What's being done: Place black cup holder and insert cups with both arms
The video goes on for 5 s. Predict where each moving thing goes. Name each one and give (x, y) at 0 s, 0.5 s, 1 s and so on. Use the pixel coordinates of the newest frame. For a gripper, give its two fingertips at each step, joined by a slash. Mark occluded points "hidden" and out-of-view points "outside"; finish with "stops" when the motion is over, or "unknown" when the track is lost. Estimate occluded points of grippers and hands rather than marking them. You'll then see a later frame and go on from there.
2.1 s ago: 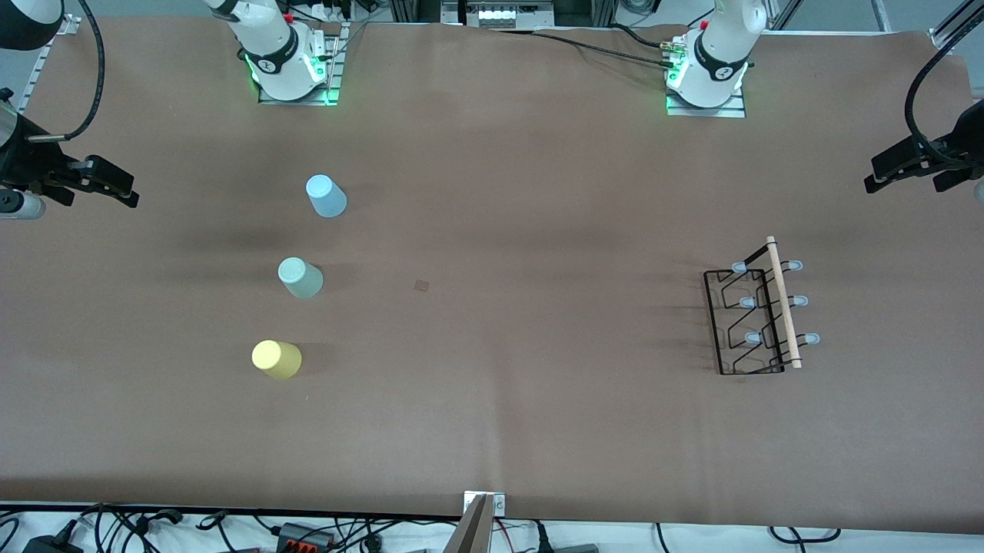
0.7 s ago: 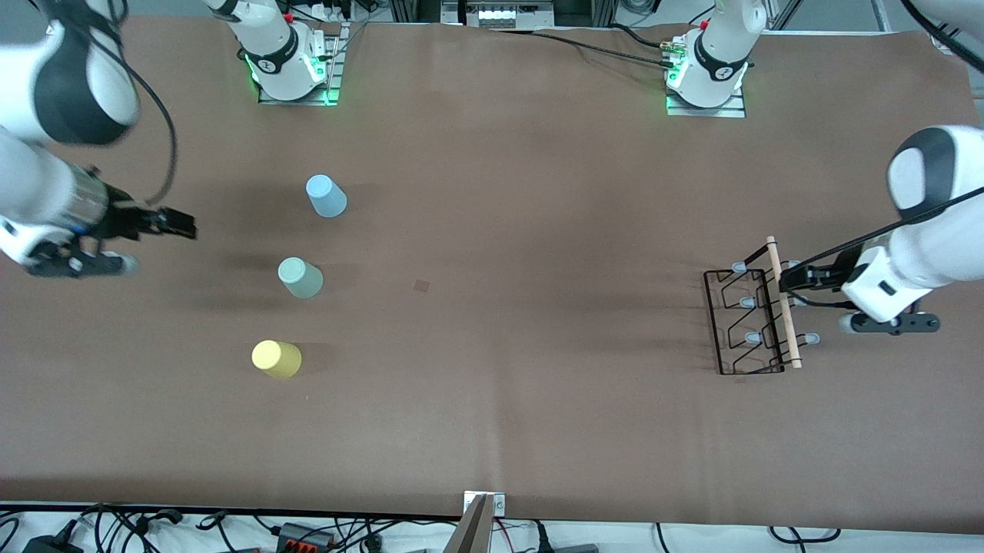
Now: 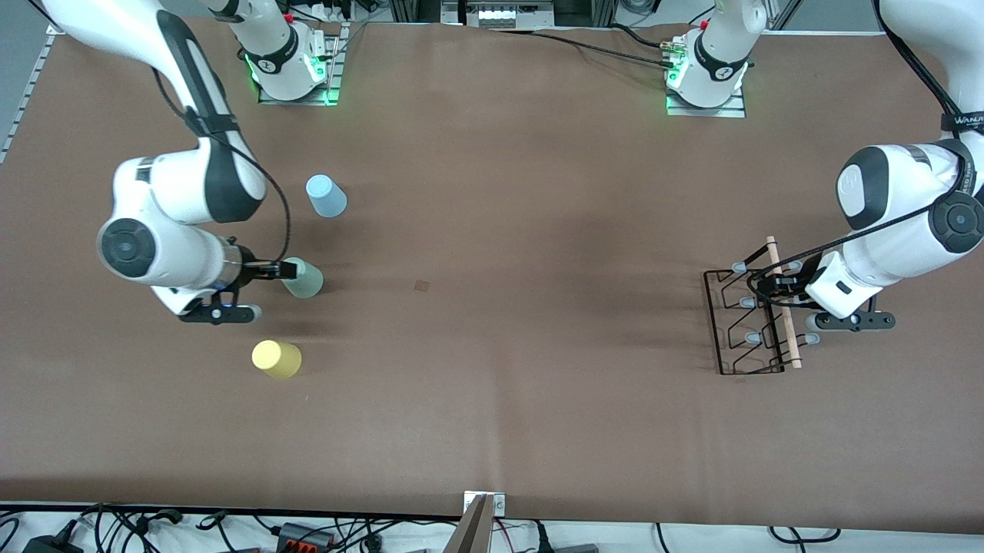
black wire cup holder with wooden handle: (760, 312) (759, 311) (732, 286) (631, 284) (530, 282) (479, 275) stops
pale green cup: (300, 278) (300, 278) (300, 278) (298, 279) (296, 279) (278, 278) (281, 277) (319, 266) (403, 234) (441, 226) (447, 228)
robot's left gripper: (760, 297)/(798, 297) (774, 297)/(784, 297) (739, 273)/(747, 273) (615, 252)/(624, 253) (510, 262)/(518, 263) (470, 253)/(478, 254) (472, 262)/(491, 264) (564, 290)/(617, 290) (773, 286)/(830, 278) (844, 263)/(901, 261) (883, 206)/(946, 204)
robot's right gripper: (246, 273)/(289, 274) (263, 270)/(304, 272) (271, 269)/(311, 273) (271, 268)/(310, 272) (278, 268)/(305, 272) (255, 268)/(284, 272) (257, 267)/(287, 269) (295, 252)/(327, 255) (394, 207)/(425, 213) (425, 210)/(455, 217) (428, 210)/(458, 217)

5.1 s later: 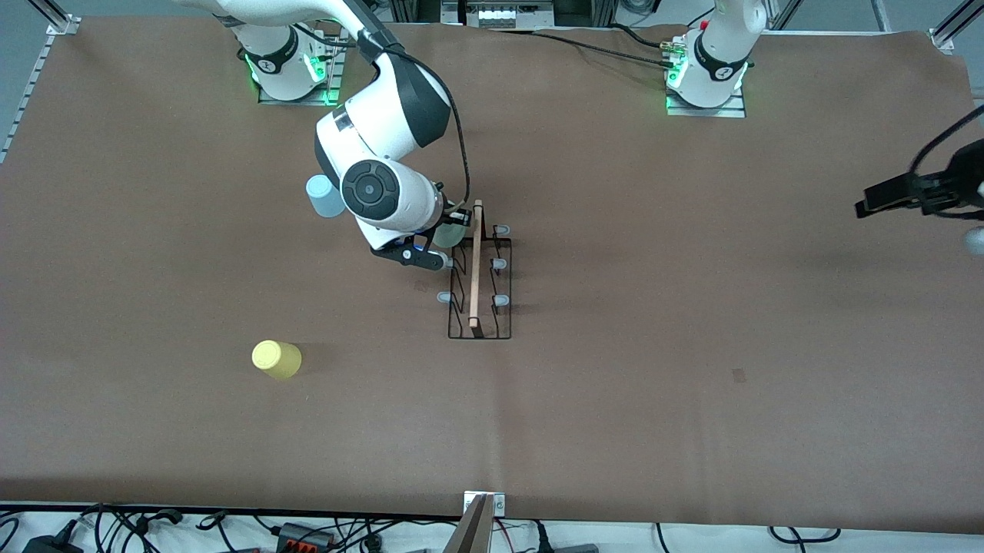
yellow cup: (277, 359) (277, 359) (277, 359) (277, 359) (277, 359) (277, 359) (275, 359) (287, 354) (351, 328) (424, 303) (443, 302)
robot's left gripper: (861, 211)/(922, 208) (843, 194)/(902, 191) (848, 193)/(907, 189) stops
robot's right gripper: (429, 211)/(458, 218) (426, 217)/(467, 228) (374, 257)/(415, 276) (275, 328)/(317, 341) (252, 347)/(296, 348) (246, 358)/(289, 356) (248, 361)/(287, 358) (252, 360)/(284, 356) (333, 326)/(369, 323) (412, 299)/(446, 301) (426, 299)/(458, 302)

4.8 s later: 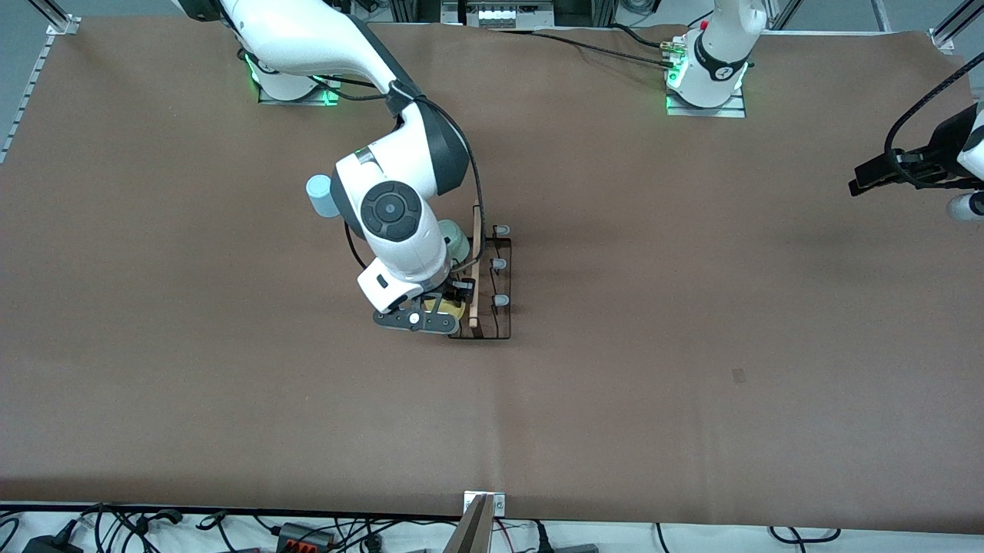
robot's right gripper: (423, 299)/(455, 303) (419, 299)/(459, 304) (363, 299)/(413, 308) (240, 300)/(296, 306) (104, 278)/(159, 286) (56, 255)/(116, 257) (76, 226)/(133, 228) (82, 208)/(138, 210) stops

